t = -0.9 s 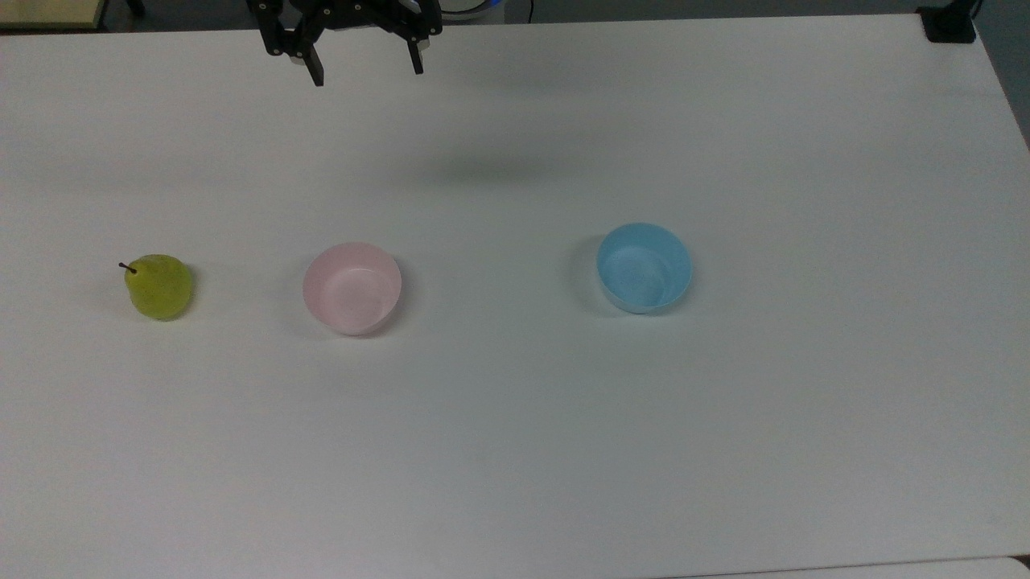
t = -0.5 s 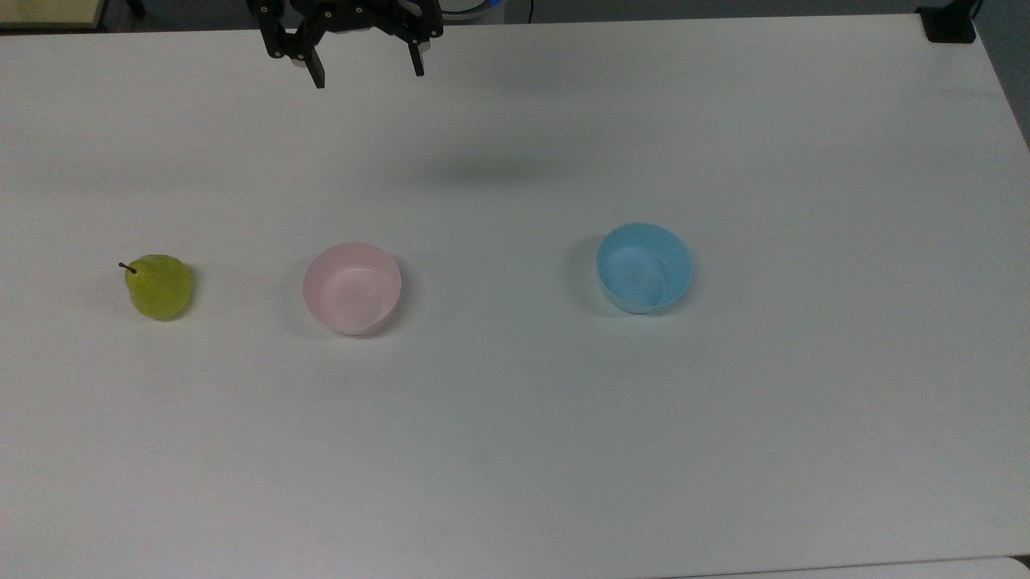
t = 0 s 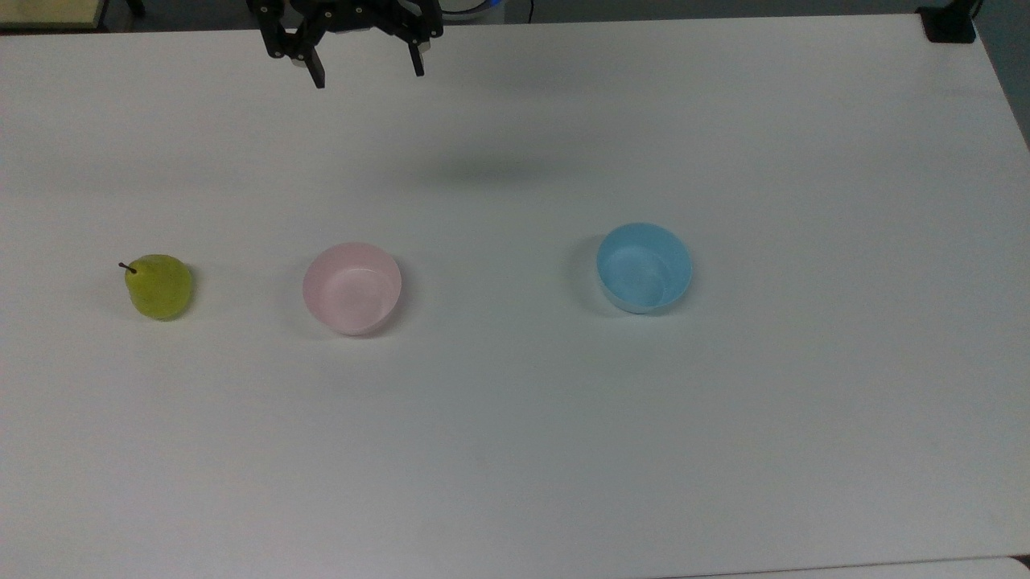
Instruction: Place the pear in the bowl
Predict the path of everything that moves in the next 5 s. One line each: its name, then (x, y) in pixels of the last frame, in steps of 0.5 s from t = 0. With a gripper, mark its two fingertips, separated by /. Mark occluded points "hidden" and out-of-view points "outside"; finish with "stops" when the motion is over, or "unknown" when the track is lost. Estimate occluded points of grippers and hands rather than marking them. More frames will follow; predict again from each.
gripper: (324, 81)/(414, 70) (324, 81)/(413, 70) (317, 81)/(407, 69) (247, 107)/(341, 94) (157, 159)/(250, 147) (94, 210)/(186, 201) (94, 252)/(177, 244) (104, 271)/(183, 263) (112, 284)/(185, 276) (134, 291)/(178, 286) (139, 289)/(183, 284)

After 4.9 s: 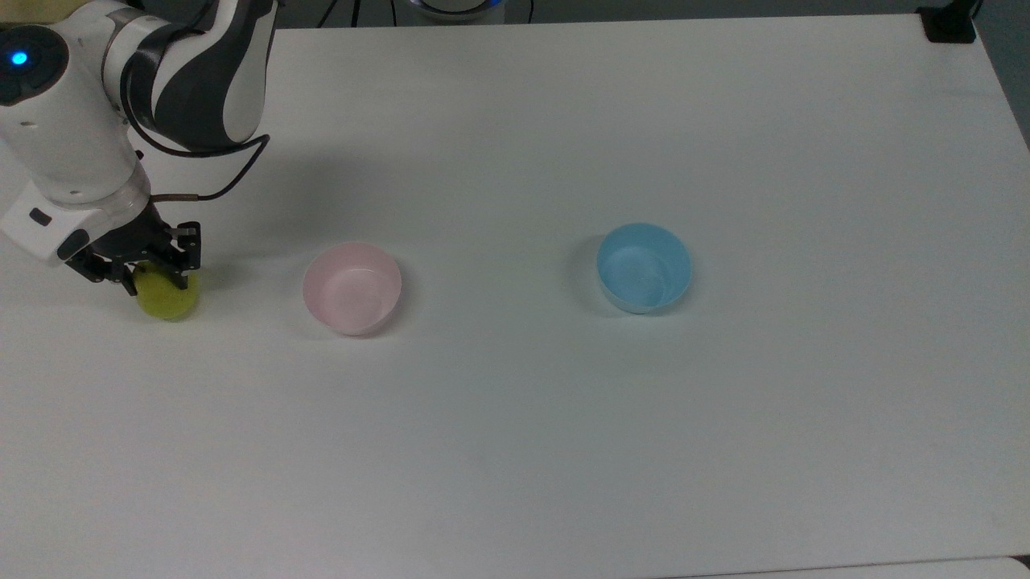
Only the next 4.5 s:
green pear: (166, 288) (160, 230) (222, 186) (300, 186) (334, 236) (352, 270) (350, 283) stops
gripper: (137, 292)/(181, 287) (127, 239)/(175, 233) (189, 188)/(241, 180) (269, 185)/(321, 175) (322, 249)/(368, 241) (326, 277)/(370, 269) (324, 288)/(367, 280) (295, 281)/(371, 272) (261, 185)/(351, 180) (285, 64)/(381, 63)

